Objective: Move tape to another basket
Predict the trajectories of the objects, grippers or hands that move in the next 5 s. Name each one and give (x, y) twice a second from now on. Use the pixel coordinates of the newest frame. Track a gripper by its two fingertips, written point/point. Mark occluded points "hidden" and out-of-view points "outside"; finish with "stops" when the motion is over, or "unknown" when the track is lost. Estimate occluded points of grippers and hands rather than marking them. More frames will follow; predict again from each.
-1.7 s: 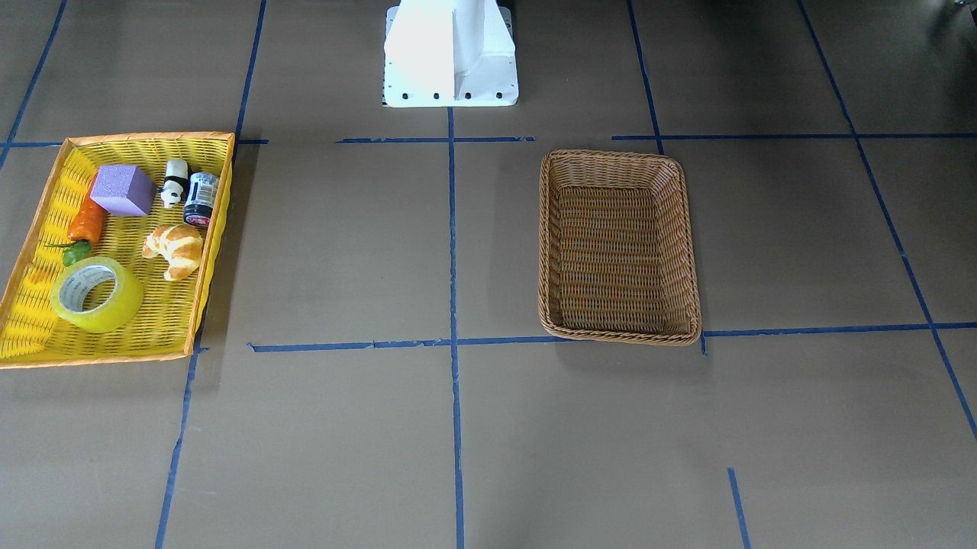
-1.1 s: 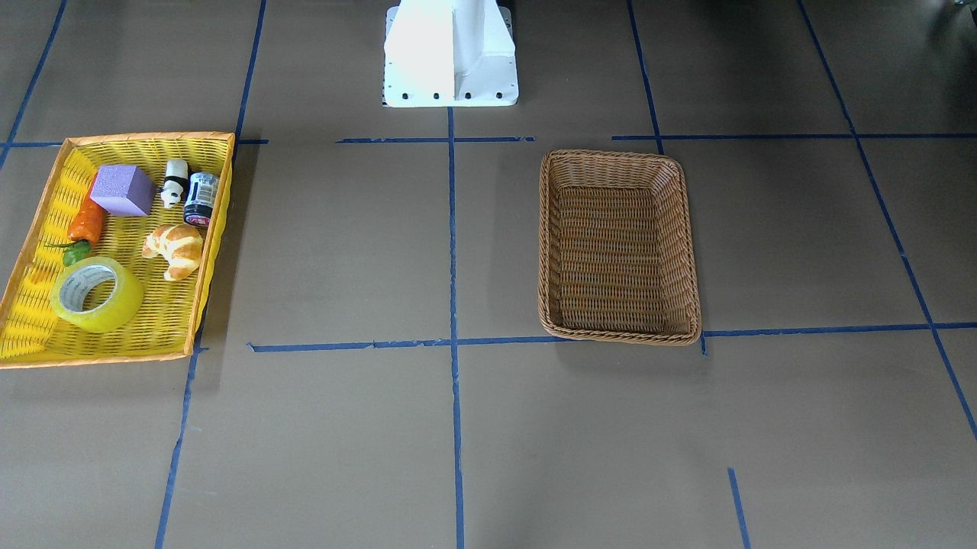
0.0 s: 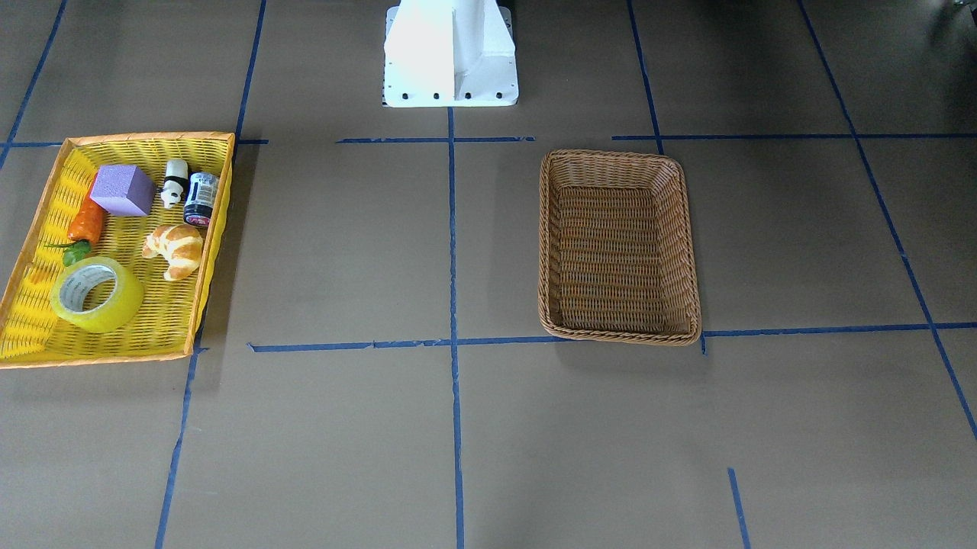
yellow tape roll: (98, 294) (98, 294) (98, 294) (98, 294) (98, 294) (114, 285) (149, 266) (183, 247) (224, 219) (275, 172) (314, 127)
robot's left gripper: outside outside outside outside outside outside outside outside (963, 199)/(916, 190) (753, 199)/(709, 189) (622, 160)/(585, 131)
robot's right gripper: outside outside outside (61, 281)/(4, 300) (77, 290)/(27, 307) (78, 293)/(38, 306) (71, 297)/(59, 301) (112, 265)/(100, 270) (206, 227)/(196, 230) (256, 184)/(250, 189) (320, 121)/(317, 128)

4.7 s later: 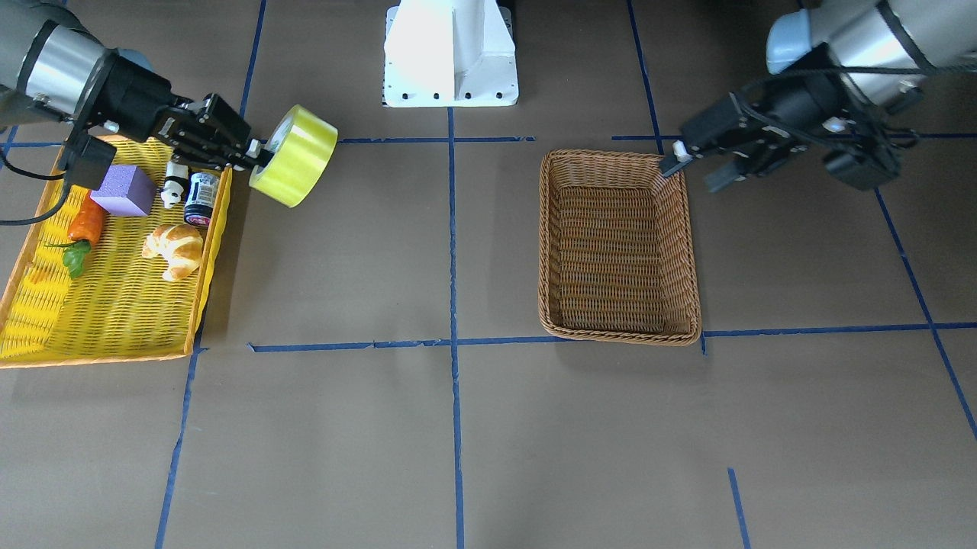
yellow tape roll: (293, 156) (325, 112) (358, 68) (386, 31) (395, 23) (404, 15) (418, 12) (441, 20) (464, 29) (507, 80) (556, 144)
robot's left gripper: (701, 188)/(658, 173) (570, 133)/(539, 93) (471, 55)/outside (445, 14)/outside (426, 0)/outside outside outside outside outside (511, 105)/(511, 104) (568, 199)/(568, 199)
robot's right gripper: (277, 166)/(271, 172) (339, 97)/(337, 105) (377, 49)/(376, 58) (393, 27)/(393, 36) (401, 22)/(401, 30) (408, 16)/(407, 24) (410, 13)/(409, 25) outside/(390, 36) (334, 17)/(336, 58) (260, 94)/(253, 128) (185, 172)/(167, 194)

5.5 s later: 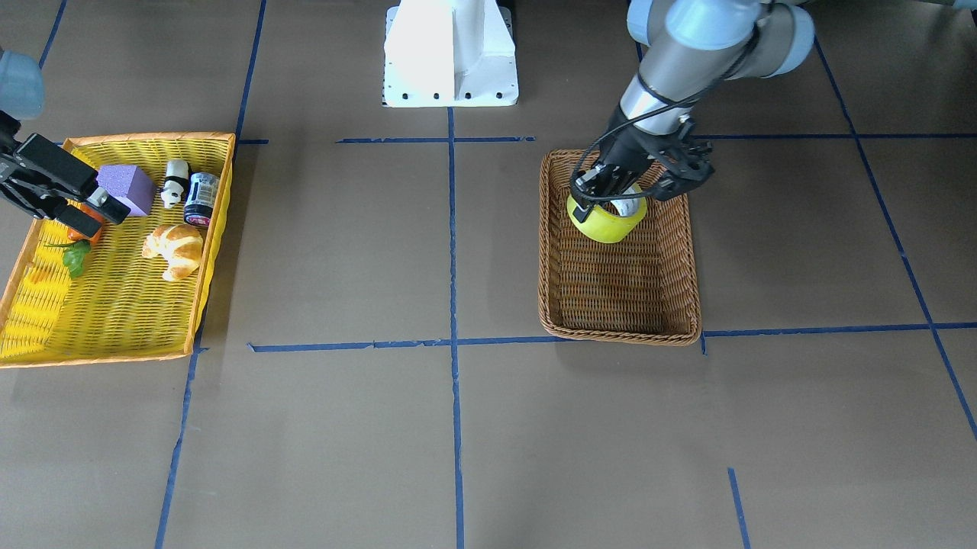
yellow tape roll: (608, 212) (611, 223) (615, 234) (618, 242) stops
robot's left gripper: (584, 220)/(584, 220) (596, 240)/(595, 240) (604, 248)/(598, 251) (632, 238)/(589, 256) (779, 252)/(724, 261) outside outside outside outside outside outside
robot's right gripper: (125, 218)/(97, 232) (122, 222)/(90, 236) (130, 220)/(98, 234) (127, 219)/(94, 233) (60, 232)/(15, 248) outside outside outside outside outside outside

